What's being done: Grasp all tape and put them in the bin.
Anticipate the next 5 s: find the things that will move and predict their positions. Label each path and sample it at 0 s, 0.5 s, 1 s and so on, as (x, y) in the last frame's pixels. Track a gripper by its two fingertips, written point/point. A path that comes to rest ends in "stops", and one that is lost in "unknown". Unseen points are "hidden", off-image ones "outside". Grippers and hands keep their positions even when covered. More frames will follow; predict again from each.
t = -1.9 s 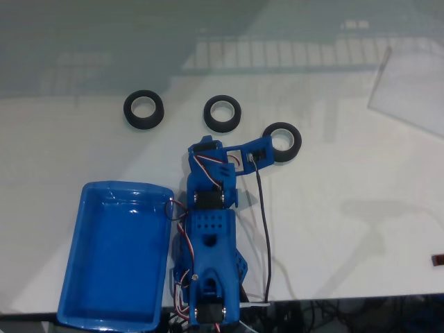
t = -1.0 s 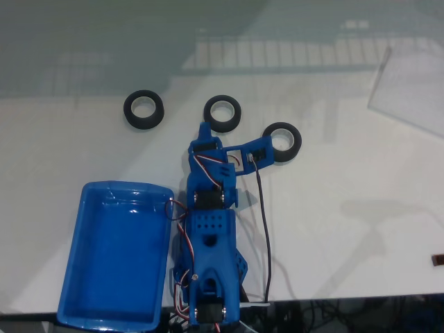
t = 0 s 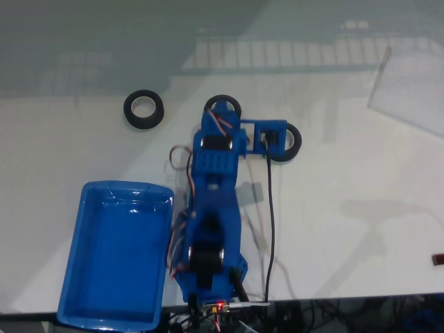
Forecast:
black tape roll: (222, 114) hidden hidden hidden hidden (162, 119) (135, 171) (114, 215) (120, 226) (123, 230) (123, 230)
gripper: (221, 129)/(224, 108) (222, 133)/(224, 115) (222, 134)/(224, 118) (225, 130)/(225, 127) (216, 111)/(216, 108) (153, 135)/(150, 132) (127, 193)/(123, 192) (133, 209)/(129, 210) (127, 209)/(93, 209) (137, 147)/(115, 125) (160, 126)/(148, 101)

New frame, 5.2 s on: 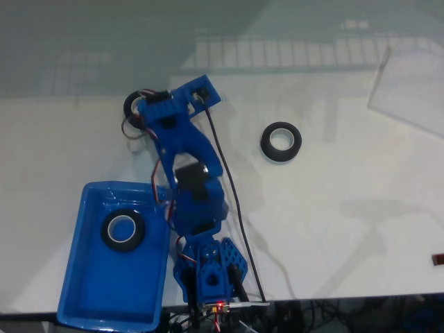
black tape roll: (144, 110) (144, 110) (147, 108) (142, 116) (129, 132) (114, 194) (118, 226) (111, 243) stops
gripper: (163, 128)/(152, 105) (164, 129)/(154, 111) (160, 121)/(158, 118) (162, 110)/(161, 106) (150, 138)/(146, 134) (132, 189)/(127, 189) (141, 220)/(136, 222) (128, 213)/(90, 221) (126, 145)/(95, 115) (198, 109)/(211, 71) (232, 137)/(253, 112)

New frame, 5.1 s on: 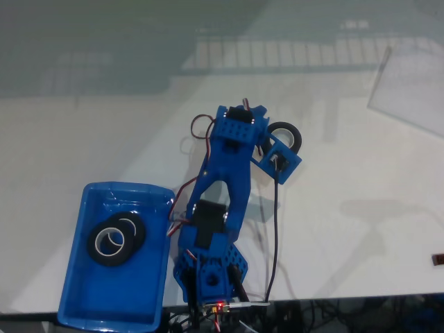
black tape roll: (281, 142) (281, 142) (281, 142) (278, 141) (271, 120) (245, 85) (153, 120) (119, 179) (117, 203) stops
gripper: (238, 141)/(261, 118) (255, 154)/(279, 137) (257, 159)/(278, 146) (260, 156)/(263, 153) (263, 148)/(266, 145) (235, 99)/(237, 94) (149, 123)/(146, 118) (135, 181)/(130, 181) (141, 193)/(136, 194) (130, 202)/(125, 204) (124, 198)/(98, 207)

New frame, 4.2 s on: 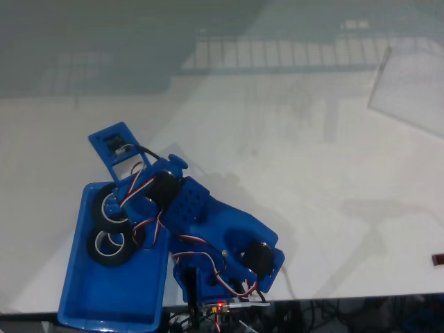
gripper: (133, 196)/(129, 198) (128, 201)/(118, 206) (119, 191)/(93, 199) (128, 94)/(114, 83) (191, 103)/(190, 91) (204, 131)/(204, 130) (204, 148)/(204, 148) (205, 156)/(205, 156) stops

